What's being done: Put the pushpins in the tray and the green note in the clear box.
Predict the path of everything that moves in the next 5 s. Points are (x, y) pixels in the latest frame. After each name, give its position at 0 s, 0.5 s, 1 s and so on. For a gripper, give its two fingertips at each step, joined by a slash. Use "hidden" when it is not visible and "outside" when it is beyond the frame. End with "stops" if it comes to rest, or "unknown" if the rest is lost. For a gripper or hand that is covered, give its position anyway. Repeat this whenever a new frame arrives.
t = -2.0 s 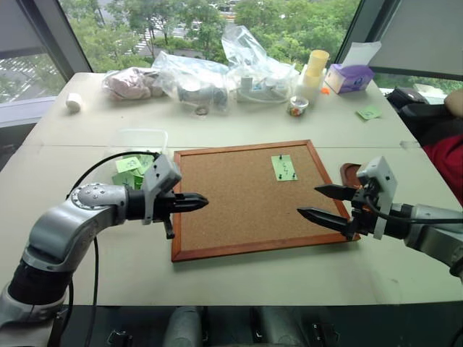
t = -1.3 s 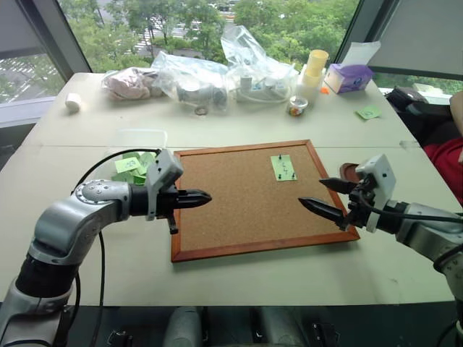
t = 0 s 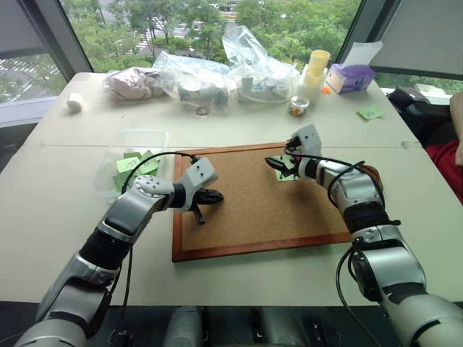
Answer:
blue pushpin: (281, 157) (281, 157) (287, 140) (343, 134) (360, 152) (354, 159) (349, 166) (344, 168) hidden (346, 171) (346, 171)
right gripper: (265, 159)/(287, 147) (276, 154)/(281, 153) (284, 137)/(287, 136) (339, 132)/(344, 130) (357, 149)/(361, 149) (352, 156)/(357, 155) (347, 163)/(352, 162) (335, 166)/(343, 162) (286, 174)/(305, 167) (289, 173)/(294, 171) (290, 171)/(294, 170)

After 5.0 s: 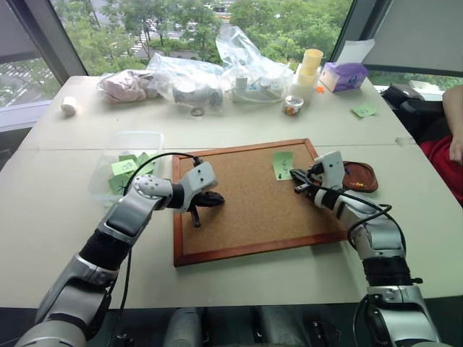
dark green pushpin: (293, 173) (295, 173) (304, 167) (313, 160) (338, 159) (340, 167) (342, 176) hidden hidden (342, 176) (342, 176)
right gripper: (290, 171)/(294, 170) (292, 171)/(296, 170) (301, 164)/(305, 164) (310, 158)/(313, 158) (339, 150)/(344, 149) (347, 149)/(352, 148) (354, 148)/(360, 147) (293, 170)/(318, 159) (279, 175)/(296, 166) (276, 177)/(284, 173) (276, 172)/(280, 170)

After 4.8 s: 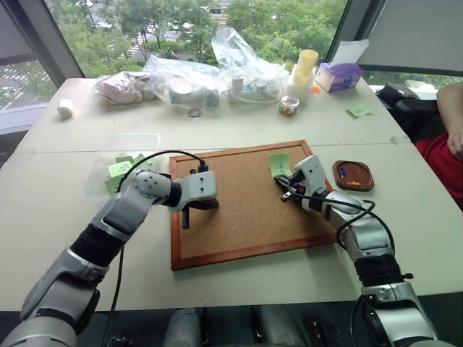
green paper note: (281, 168) (288, 151) (290, 144) (289, 143) (284, 149) (275, 157) (266, 165) (262, 166) (252, 172) (248, 171) (246, 166)
dark green pushpin: (278, 178) (283, 163) (281, 156) (274, 155) (268, 161) (263, 165) (264, 160) (310, 137) (347, 163) (347, 170) (347, 172)
left gripper: (218, 203)/(218, 207) (221, 201)/(222, 207) (246, 174)/(246, 180) (286, 131)/(286, 134) (290, 140)/(290, 142) (286, 150)/(286, 153) (280, 155)/(280, 158) (275, 157)/(275, 159) (268, 168)/(268, 170) (265, 169)/(264, 171) (262, 159)/(262, 161)
right gripper: (274, 178)/(278, 176) (279, 163)/(283, 161) (277, 157)/(281, 154) (270, 156)/(273, 153) (264, 162)/(267, 159) (260, 166)/(263, 162) (261, 161)/(264, 158) (307, 136)/(310, 134) (344, 163)/(347, 160) (343, 170)/(347, 166) (342, 156)/(348, 154)

